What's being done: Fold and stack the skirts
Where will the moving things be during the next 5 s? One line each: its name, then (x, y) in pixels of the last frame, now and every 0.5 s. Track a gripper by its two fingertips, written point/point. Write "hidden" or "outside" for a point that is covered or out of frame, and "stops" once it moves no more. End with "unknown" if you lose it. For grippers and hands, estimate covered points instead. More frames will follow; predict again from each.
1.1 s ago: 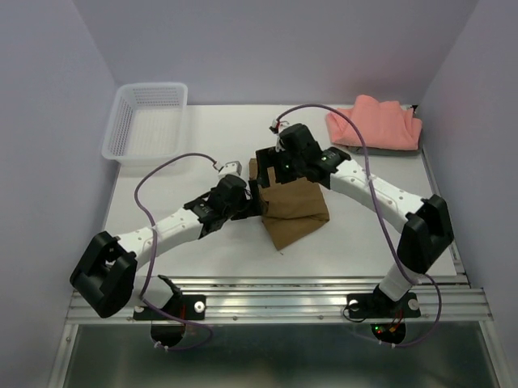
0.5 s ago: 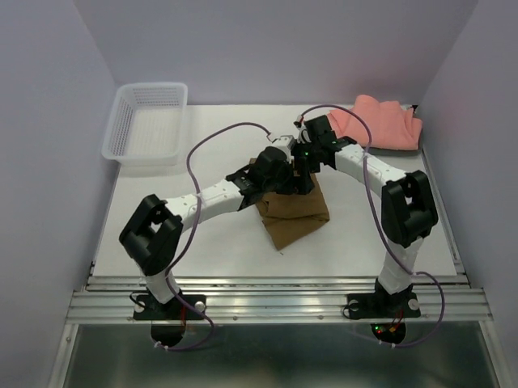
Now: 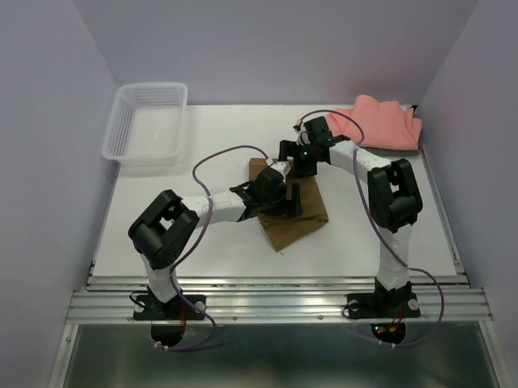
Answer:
brown skirt: (291, 201) (282, 212) (277, 220) (277, 222) (277, 222) (274, 217) (271, 212) (274, 206) (290, 187) (305, 150) (312, 113)
robot's left gripper: (279, 210)/(302, 212) (260, 200)/(283, 202) (258, 173)/(281, 174) (242, 161)/(266, 160) (226, 188)/(251, 185) (226, 189)/(251, 186) (228, 188)/(253, 185) (229, 188)/(253, 185) (221, 183)/(246, 179) (218, 184)/(243, 180) (217, 180)/(242, 176)
robot's right gripper: (275, 174)/(295, 176) (288, 188)/(308, 194) (280, 209)/(301, 217) (292, 191)/(318, 186) (300, 214)/(321, 200) (298, 208)/(319, 194) (292, 199)/(312, 189) (295, 196)/(297, 195) (319, 172)/(322, 170) (336, 134)/(340, 133) (344, 112)/(348, 111)

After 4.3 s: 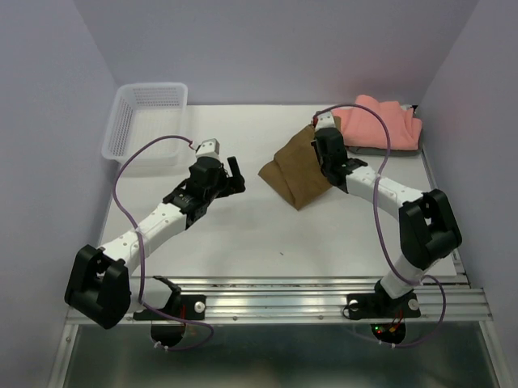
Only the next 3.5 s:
brown skirt: (303, 165) (310, 128) (317, 91) (321, 67) (335, 101) (364, 103) (378, 110) (381, 117)
robot's right gripper: (329, 151)/(333, 150) (345, 119)/(349, 118) (340, 93)/(344, 92) (338, 54)/(343, 54) (356, 97)/(360, 96) (391, 93)/(395, 93) (412, 105)/(416, 106) (408, 121)/(432, 129)

